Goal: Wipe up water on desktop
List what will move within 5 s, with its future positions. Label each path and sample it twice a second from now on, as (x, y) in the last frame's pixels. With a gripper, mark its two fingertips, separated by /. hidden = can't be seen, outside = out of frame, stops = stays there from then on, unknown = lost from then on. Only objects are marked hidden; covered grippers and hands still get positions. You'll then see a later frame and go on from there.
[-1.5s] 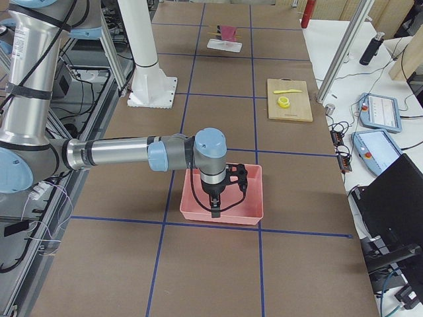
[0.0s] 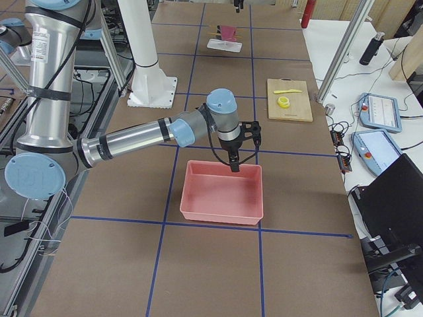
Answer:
pink cloth: (227, 34) (227, 34) (228, 33) (228, 33) (229, 33) (235, 38) (241, 43) (240, 51) (238, 60) stops
robot's left gripper: (241, 9)/(237, 13) (233, 25)/(230, 27) (230, 29)/(229, 30) (230, 30)/(230, 30) (233, 28)/(233, 28) (245, 27)/(245, 27) (245, 34)/(245, 34) (238, 49)/(239, 49) stops
robot's right gripper: (235, 152)/(237, 171) (236, 150)/(237, 169) (236, 150)/(237, 169) (236, 150)/(237, 169) (238, 142)/(241, 160) (244, 112)/(253, 127) (240, 80)/(252, 92) (236, 65)/(247, 73) (228, 60)/(239, 67) (222, 60)/(233, 66) (227, 61)/(232, 64)

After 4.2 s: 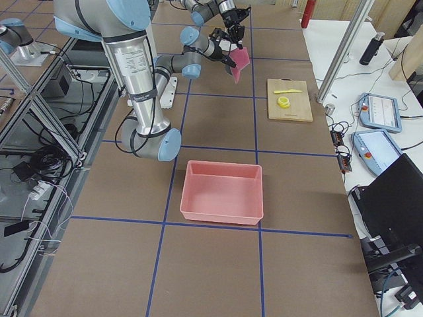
pink cloth: (238, 63) (238, 63) (237, 64) (235, 69) (233, 73) (236, 85) (240, 100) (237, 115) (235, 129) (232, 121) (228, 113)
robot's left gripper: (239, 51)/(240, 51) (239, 50)/(240, 50) (239, 51)/(239, 50) (238, 52)/(239, 51) (237, 52)/(242, 49) (241, 41)/(245, 42) (243, 21)/(242, 28) outside/(244, 3) outside outside outside
robot's right gripper: (226, 59)/(236, 66) (223, 60)/(232, 66) (228, 61)/(232, 63) (231, 61)/(232, 61) (232, 60)/(232, 60) (236, 73)/(236, 73) (242, 91)/(242, 92) (238, 110)/(238, 111) (233, 123)/(233, 123) (233, 107)/(233, 107) (224, 81)/(224, 81)

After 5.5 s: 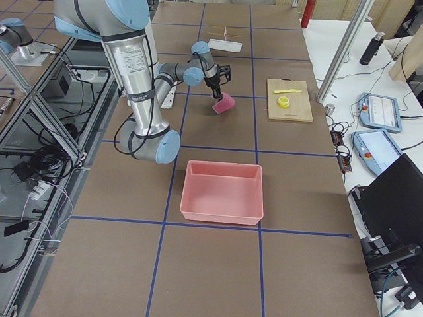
pink cloth: (223, 104) (225, 123) (223, 126) (217, 96) (215, 100) (215, 115) (220, 114) (225, 116) (223, 147) (221, 177) (219, 199)
robot's right gripper: (221, 105)/(221, 105) (221, 142)/(221, 143) (222, 119)/(222, 120) (218, 84)/(218, 84) (215, 89)/(215, 89) (213, 115)/(213, 115) (219, 108)/(219, 108) (224, 113)/(224, 113) (215, 150)/(216, 150) (211, 170)/(211, 171) (211, 163)/(214, 176)

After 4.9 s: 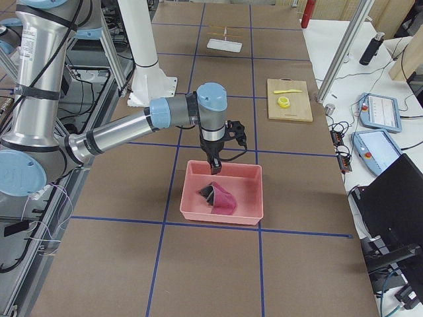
robot's right gripper: (211, 163)/(214, 172) (212, 176)/(213, 196) (204, 194)/(203, 216) (197, 203)/(194, 225) (199, 200)/(196, 222) (199, 198)/(197, 220) (200, 195)/(198, 217) (200, 192)/(198, 214) stops

